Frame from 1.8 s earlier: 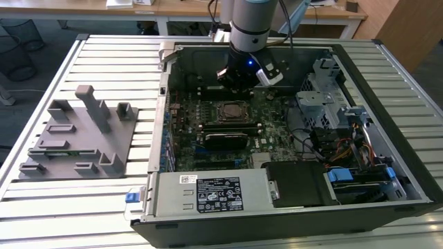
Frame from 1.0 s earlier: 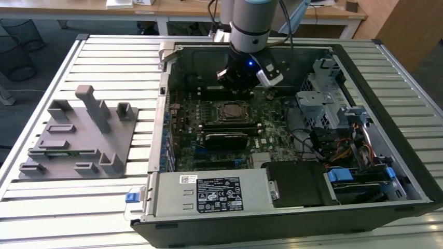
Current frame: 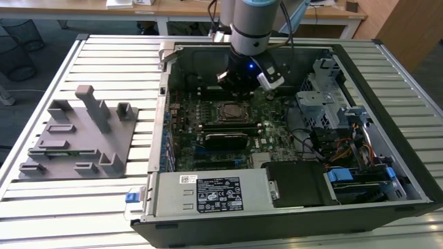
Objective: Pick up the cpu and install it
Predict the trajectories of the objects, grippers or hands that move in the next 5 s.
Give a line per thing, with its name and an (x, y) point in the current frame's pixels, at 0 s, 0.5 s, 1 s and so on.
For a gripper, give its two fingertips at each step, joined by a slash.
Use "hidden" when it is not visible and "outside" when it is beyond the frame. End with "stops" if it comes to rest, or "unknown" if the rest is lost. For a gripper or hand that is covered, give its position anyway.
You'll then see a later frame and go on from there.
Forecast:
gripper: (237, 103)/(237, 103) (238, 105)/(237, 105) (238, 106)/(238, 106) (238, 102)/(238, 102) (238, 99)/(238, 99) (238, 100)/(238, 100) (239, 103)/(238, 103) (239, 106)/(238, 106) (237, 107)/(237, 107) (238, 111)/(237, 111) (238, 113)/(238, 113)

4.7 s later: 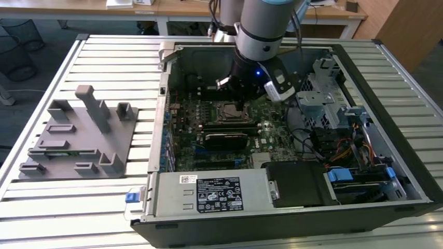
thin metal socket lever: (245, 113) (245, 113) (243, 113) (242, 113) (240, 114) (239, 115) (237, 115) (236, 116) stops
gripper: (238, 112)/(238, 112) (238, 113)/(238, 113) (237, 115)/(237, 115) (234, 117)/(234, 117) (231, 118)/(230, 118) (229, 120)/(229, 120) (228, 120)/(228, 120) (227, 122)/(227, 122) (226, 122)/(225, 122) stops

